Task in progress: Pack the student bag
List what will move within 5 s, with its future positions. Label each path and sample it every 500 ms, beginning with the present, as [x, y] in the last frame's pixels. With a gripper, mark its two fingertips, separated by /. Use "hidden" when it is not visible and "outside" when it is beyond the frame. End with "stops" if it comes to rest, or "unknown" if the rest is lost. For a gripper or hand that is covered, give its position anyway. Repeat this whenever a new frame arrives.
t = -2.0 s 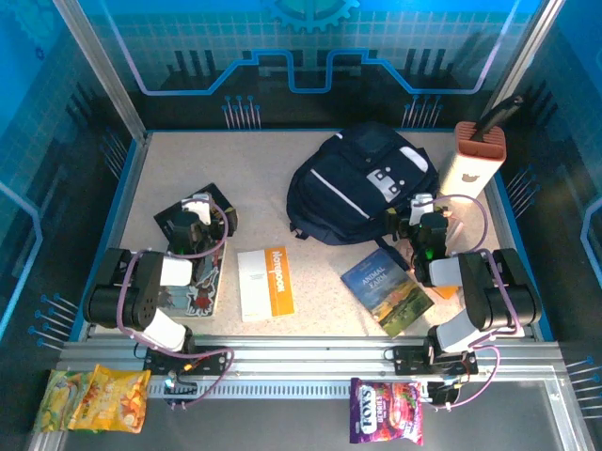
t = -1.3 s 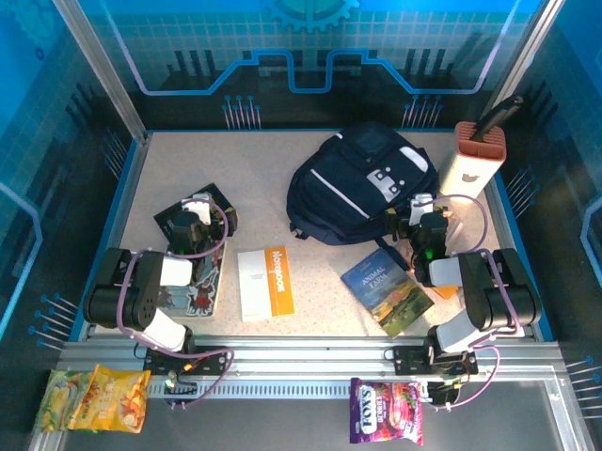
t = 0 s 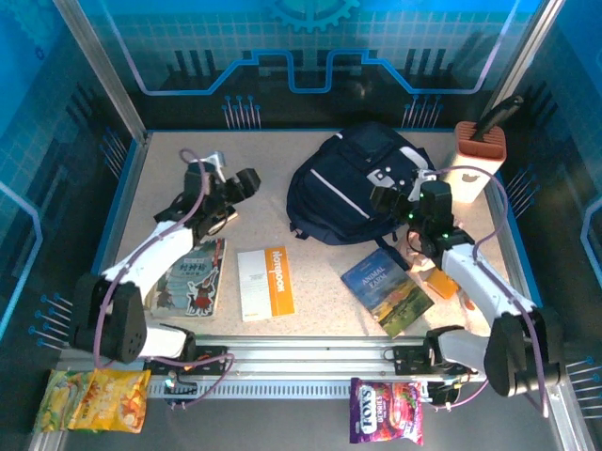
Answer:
navy blue backpack: [361, 184] [361, 184] [360, 184] [345, 188] [304, 200] [295, 201] [299, 200] [310, 186] [311, 179] [308, 178] [306, 177]
robot's left gripper: [233, 186]/[255, 176] [284, 198]/[300, 192] [292, 195]/[297, 193] [272, 180]/[272, 179] [215, 205]/[232, 196] [237, 223]/[263, 213] [247, 247]/[271, 234] [256, 207]/[279, 195] [262, 217]/[288, 213] [307, 236]/[326, 236] [313, 216]/[325, 215]
robot's right gripper: [379, 191]/[408, 198] [360, 203]/[383, 214] [358, 205]/[381, 217] [360, 207]/[382, 218] [352, 209]/[367, 223] [339, 227]/[349, 238] [340, 225]/[341, 226] [342, 206]/[343, 207] [340, 194]/[341, 196] [337, 191]/[338, 192] [335, 186]/[336, 188]

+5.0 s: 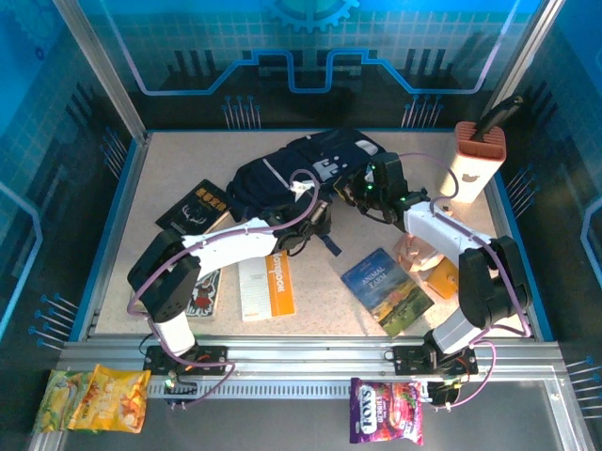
navy blue backpack: [306, 177] [305, 177] [304, 177] [304, 178] [305, 178] [305, 178] [309, 177] [309, 179] [317, 181] stops
robot's left gripper: [313, 215]/[324, 214] [314, 212]/[320, 211] [316, 209]/[323, 209] [310, 217]/[311, 217] [282, 229]/[285, 229] [281, 231]/[285, 232] [269, 231]/[270, 231] [279, 233]/[280, 233] [298, 234]/[299, 235] [295, 240]/[296, 241] [276, 230]/[277, 230]
robot's right gripper: [335, 186]/[336, 187] [334, 187]/[335, 188] [334, 188]/[335, 189] [336, 191]/[337, 192] [338, 194]/[338, 195] [338, 193]/[338, 194] [348, 190]/[349, 191] [355, 200]/[368, 215] [325, 211]/[336, 233] [318, 221]/[321, 227] [329, 208]/[332, 210]

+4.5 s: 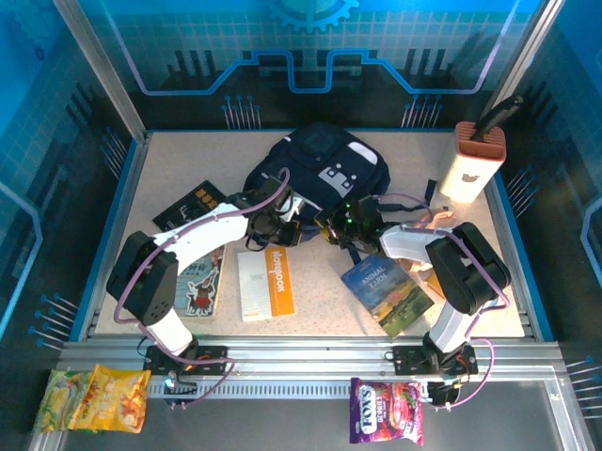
navy blue backpack: [316, 182] [316, 183] [317, 184] [317, 184] [319, 184] [319, 183] [324, 182] [328, 180] [329, 179] [315, 179] [304, 179]
robot's left gripper: [296, 241]/[296, 241] [277, 230]/[278, 230] [281, 235]/[282, 235] [309, 232]/[310, 232] [322, 234]/[322, 234] [321, 235]/[322, 236] [299, 232]/[299, 232] [278, 224]/[278, 224] [270, 197]/[272, 197] [238, 189]/[262, 186] [211, 200]/[242, 191]
robot's right gripper: [317, 220]/[321, 228] [328, 210]/[331, 213] [339, 202]/[344, 207] [355, 208]/[370, 230] [337, 218]/[351, 242] [338, 224]/[345, 235] [354, 217]/[359, 223] [364, 204]/[371, 209] [367, 197]/[372, 203] [337, 205]/[344, 211] [324, 205]/[348, 216]

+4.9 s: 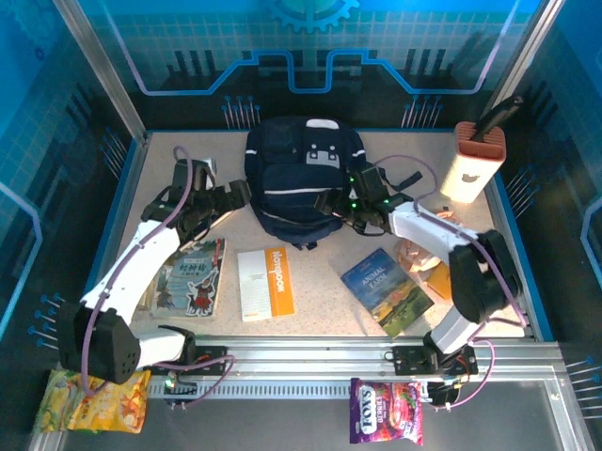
Animal Farm book: [387, 292] [384, 284] [381, 276] [379, 270] [379, 269] [375, 270] [373, 270] [375, 268] [376, 265] [370, 252] [353, 221]
robot's left gripper: [211, 200]/[243, 191] [223, 199]/[251, 190] [241, 205]/[266, 193] [295, 236]/[319, 228] [325, 260]/[346, 252] [330, 264]/[347, 256] [336, 267]/[349, 261] [342, 268]/[356, 262] [348, 264]/[359, 259] [359, 260]/[367, 257] [357, 249]/[359, 249]
robot's right gripper: [321, 206]/[343, 218] [354, 248]/[381, 256] [347, 253]/[370, 264] [364, 233]/[383, 246] [380, 261]/[402, 271] [374, 270]/[393, 281] [380, 262]/[394, 270] [376, 259]/[393, 268] [379, 257]/[395, 267] [380, 257]/[395, 267] [379, 237]/[395, 249]

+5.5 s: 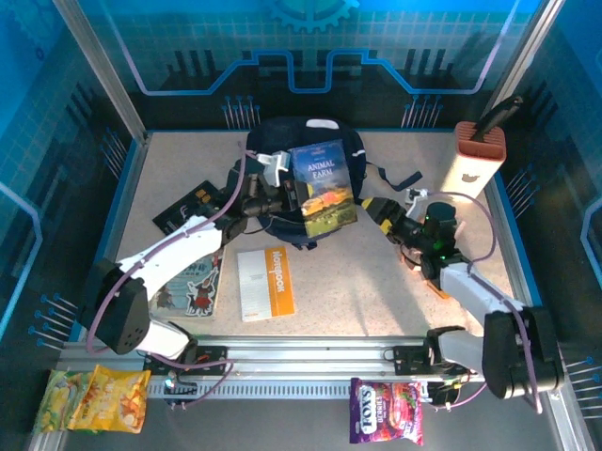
Animal Farm book: [324, 188] [316, 173] [312, 167] [312, 170] [325, 175] [347, 181] [369, 188] [383, 194] [388, 200] [398, 206] [404, 210]
robot's left gripper: [310, 190]/[312, 189] [297, 166]/[298, 165] [299, 164]/[300, 162] [297, 170]/[298, 168] [278, 203]/[293, 191] [286, 227]/[305, 222] [317, 246]/[337, 245] [317, 209]/[337, 218] [315, 209]/[329, 220] [321, 211]/[324, 214] [325, 194]/[326, 195]
robot's right gripper: [365, 203]/[374, 217] [331, 193]/[332, 208] [325, 182]/[325, 196] [328, 183]/[328, 188] [344, 192]/[344, 194] [366, 198]/[367, 199] [382, 201]/[383, 202] [393, 209]/[394, 210] [398, 214]/[399, 215] [402, 218]/[404, 220] [416, 225]/[417, 227]

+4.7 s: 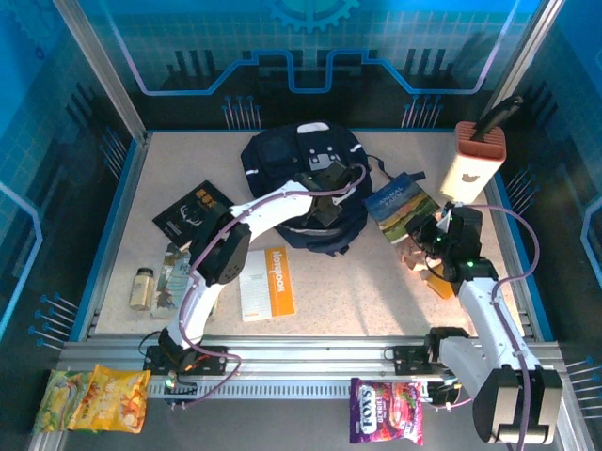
navy blue backpack: [308, 186] [310, 185] [314, 186] [321, 194] [325, 198] [322, 197] [314, 195] [309, 193] [309, 193] [317, 194] [325, 195]
Animal Farm book: [401, 208] [406, 211] [400, 212] [365, 200] [346, 186] hidden [317, 176] hidden hidden hidden hidden
robot's left gripper: [323, 209]/[324, 210] [325, 190]/[326, 191] [324, 176]/[325, 177] [329, 163]/[330, 163] [331, 161]/[332, 161] [328, 160]/[328, 161] [321, 156]/[322, 156] [319, 180]/[324, 181] [268, 205]/[293, 200] [266, 212]/[289, 202] [280, 196]/[302, 188]
robot's right gripper: [408, 221]/[410, 223] [416, 225]/[418, 227] [413, 228]/[414, 230] [373, 216]/[374, 218] [356, 198]/[357, 200] [335, 189]/[337, 194] [335, 197]/[344, 213] [378, 212]/[398, 229] [354, 205]/[383, 214] [320, 204]/[345, 209] [330, 213]/[355, 220]

